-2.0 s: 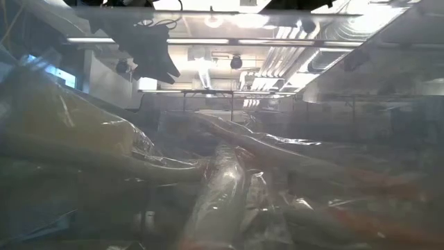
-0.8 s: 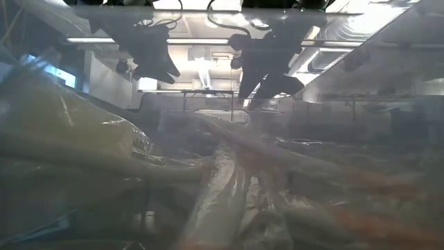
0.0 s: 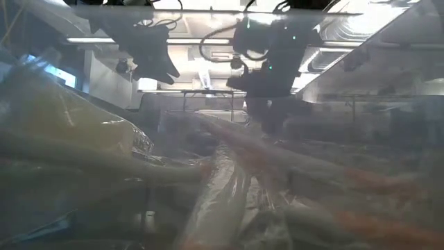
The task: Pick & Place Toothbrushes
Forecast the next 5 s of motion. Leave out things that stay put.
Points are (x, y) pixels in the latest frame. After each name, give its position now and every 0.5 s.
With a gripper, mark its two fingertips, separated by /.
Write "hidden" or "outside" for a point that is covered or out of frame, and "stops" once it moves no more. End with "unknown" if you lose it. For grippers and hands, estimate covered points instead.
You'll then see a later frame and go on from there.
wrapped orange and white toothbrush: hidden hidden hidden hidden (255, 125) hidden hidden hidden (293, 54) (313, 88) (307, 131)
clear plastic bin: (222, 132) (222, 132) (222, 132) (222, 132) (222, 132) (222, 132) (222, 132) (222, 132) (225, 131) (239, 128) (239, 128)
robot's left gripper: (173, 82)/(178, 76) (173, 82)/(178, 76) (172, 83)/(177, 77) (172, 83)/(177, 77) (172, 83)/(177, 77) (172, 84)/(177, 78) (169, 87)/(174, 81) stops
robot's right gripper: (252, 136)/(263, 139) (252, 152)/(263, 154) (252, 157)/(258, 158) (255, 156)/(256, 156) (241, 99)/(242, 99) (209, 15)/(210, 17) outside outside (179, 38)/(181, 41) (173, 42)/(181, 55) outside/(177, 29)

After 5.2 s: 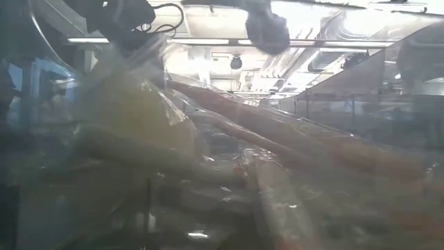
robot's right gripper: outside (245, 1)/(247, 5) (311, 75)/(312, 75) (320, 96)/(320, 96) (319, 123)/(319, 123) (323, 140)/(322, 142) (329, 152)/(328, 153) (331, 167)/(329, 167) (329, 171)/(329, 170) (325, 166)/(325, 166) (297, 104)/(297, 104)

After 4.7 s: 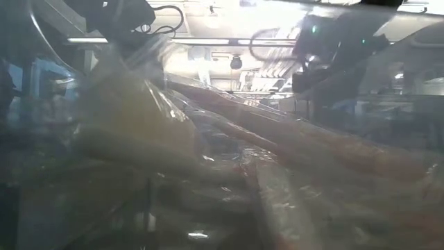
wrapped orange and white toothbrush: hidden (275, 64) (259, 37) (237, 24) (233, 21) (234, 21) (236, 25) (238, 24) (241, 20) (240, 22) (241, 25)
robot's left gripper: (164, 91)/(169, 86) (166, 89)/(172, 83) (198, 37)/(198, 26) (210, 2)/outside (219, 2)/outside outside (228, 2)/outside (229, 2)/outside (228, 0)/outside outside outside
robot's right gripper: (315, 146)/(315, 146) (279, 69)/(279, 70) (255, 30)/(256, 31) (234, 15)/(234, 16) (228, 9)/(229, 10) (229, 9)/(229, 11) (230, 15)/(230, 16) (232, 17)/(233, 19) (237, 4)/(238, 6) (234, 10)/(235, 11) (235, 17)/(236, 18)

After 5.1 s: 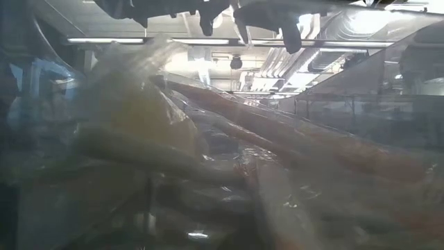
wrapped orange and white toothbrush: (241, 26) (241, 26) (241, 26) (237, 26) (232, 26) (224, 32) (215, 41) (211, 45) (214, 37) (205, 22) (191, 11)
robot's left gripper: outside outside outside outside outside (230, 1)/(230, 1) (226, 15)/(226, 14) (225, 19)/(225, 18) stops
robot's right gripper: (235, 17)/(236, 19) (235, 17)/(236, 19) (235, 17)/(236, 19) (233, 12)/(237, 23) (236, 8)/(243, 26) (275, 9)/(282, 29) (294, 4)/(301, 23) (296, 11)/(305, 29) (298, 16)/(306, 30) (306, 34)/(313, 44) (308, 38)/(316, 48)

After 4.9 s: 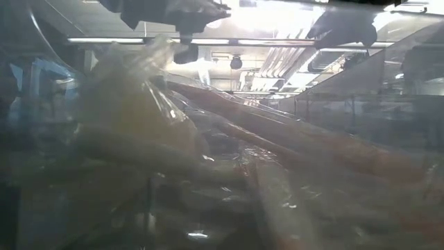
wrapped orange and white toothbrush: (191, 10) (194, 18) (173, 10) hidden (207, 28) (189, 69) (156, 135) stops
robot's left gripper: (227, 14)/(227, 13) (226, 26)/(226, 25) (221, 15)/(222, 13) outside (247, 7)/(248, 5) (236, 17)/outside (236, 24)/outside outside (244, 2)/outside (243, 13)/outside (243, 14)/outside
robot's right gripper: (308, 38)/(316, 47) (309, 50)/(317, 57) (307, 52)/(316, 60) (304, 48)/(312, 57) (304, 48)/(312, 58) (304, 48)/(311, 58) (310, 51)/(315, 62) (323, 54)/(325, 67) (341, 90)/(341, 98) (367, 139)/(358, 138) (371, 166)/(361, 162)

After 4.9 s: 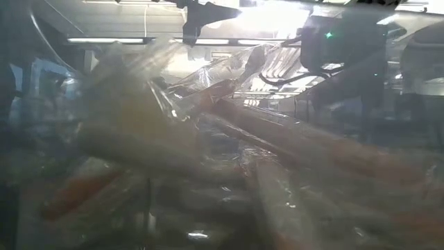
robot's left gripper: (244, 13)/outside (242, 18)/outside (242, 18)/outside (242, 18)/outside (241, 20)/outside (241, 21)/outside (242, 15)/outside outside outside outside outside
robot's right gripper: (372, 165)/(362, 161) (371, 152)/(361, 150) (368, 142)/(359, 145) (360, 147)/(351, 149) (366, 168)/(357, 166) (361, 170)/(359, 169) (369, 158)/(368, 158) (325, 75)/(325, 75) outside outside outside

